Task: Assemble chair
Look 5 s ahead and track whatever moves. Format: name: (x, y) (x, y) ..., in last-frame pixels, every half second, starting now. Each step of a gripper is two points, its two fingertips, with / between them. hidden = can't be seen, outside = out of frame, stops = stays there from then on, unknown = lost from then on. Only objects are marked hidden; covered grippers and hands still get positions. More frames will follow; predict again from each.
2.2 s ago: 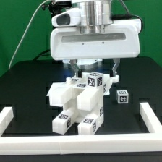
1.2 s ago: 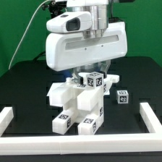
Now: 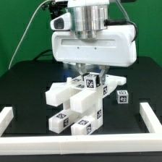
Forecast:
white chair assembly: (82, 101) (83, 101) (83, 101) (83, 101) (83, 101) (83, 102) (85, 101) (88, 101) stops
white cube nut with markers: (92, 81) (93, 82) (93, 82) (94, 82) (95, 82) (94, 82) (95, 82) (96, 82) stops
gripper: (88, 81)/(99, 82) (86, 80)/(104, 83) (82, 82)/(110, 80) (84, 85)/(106, 81) (89, 83)/(101, 82) (88, 83)/(100, 83) (90, 82)/(100, 84) (91, 82)/(100, 84) (87, 81)/(105, 85) (96, 61)/(118, 63) (100, 60)/(122, 62)

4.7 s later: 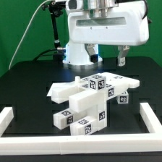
white cube nut with markers: (123, 97) (123, 97) (123, 97) (123, 97) (123, 97) (123, 97) (123, 97) (123, 97) (124, 97) (127, 85) (126, 56)
gripper: (96, 62)/(118, 64) (110, 54)/(131, 56) (121, 52)/(141, 54) (120, 64)/(136, 67) (121, 81)/(139, 85) (121, 88)/(139, 94) (117, 94)/(134, 100) (118, 94)/(132, 99) (120, 95)/(130, 99) (126, 85)/(137, 88) (120, 53)/(132, 53)

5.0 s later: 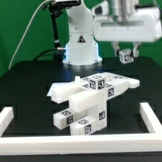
white cube nut with markers: (126, 56) (110, 52) (97, 51) (86, 58) (81, 65) (79, 70) (78, 73) (77, 74) stops
gripper: (120, 53)/(132, 53) (104, 51)/(117, 51) (97, 52)/(111, 52) (77, 60)/(92, 60) (74, 63)/(90, 63) (71, 70)/(86, 71) (70, 72)/(86, 73) (70, 73)/(85, 73) (65, 72)/(90, 74) (65, 72)/(91, 74) (64, 70)/(89, 70)

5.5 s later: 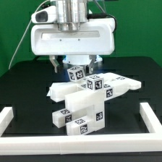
white chair assembly: (88, 101) (87, 100) (88, 100) (90, 101) (91, 102) stops
white cube nut with markers: (76, 74) (77, 73) (78, 73) (81, 73) (82, 73) (82, 73) (82, 73) stops
gripper: (61, 73)/(86, 73) (68, 72)/(79, 73) (68, 72)/(79, 73) (72, 72)/(77, 74) (69, 71)/(81, 75) (70, 71)/(93, 71) (71, 73)/(96, 72) (78, 72)/(89, 72) (80, 72)/(86, 73) (78, 72)/(86, 74) (70, 74)/(95, 73)

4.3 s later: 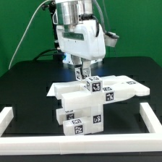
gripper: (79, 72)/(84, 74) (73, 72)/(92, 74) (70, 75)/(95, 73) (76, 74)/(90, 73) (78, 74)/(89, 74) (81, 73)/(86, 75) (75, 73)/(91, 76) (69, 74)/(94, 74) (72, 75)/(93, 73) (76, 74)/(90, 74) (78, 73)/(85, 75)

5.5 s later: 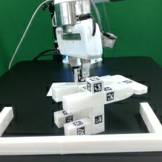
gripper: (77, 74)/(83, 76) (70, 75)/(92, 75) (69, 77)/(94, 76) (75, 76)/(88, 77) (78, 76)/(85, 78) (78, 77)/(85, 78) (67, 77)/(93, 76) (71, 78)/(93, 76) (76, 77)/(87, 77) (80, 76)/(86, 79) (76, 76)/(90, 80)

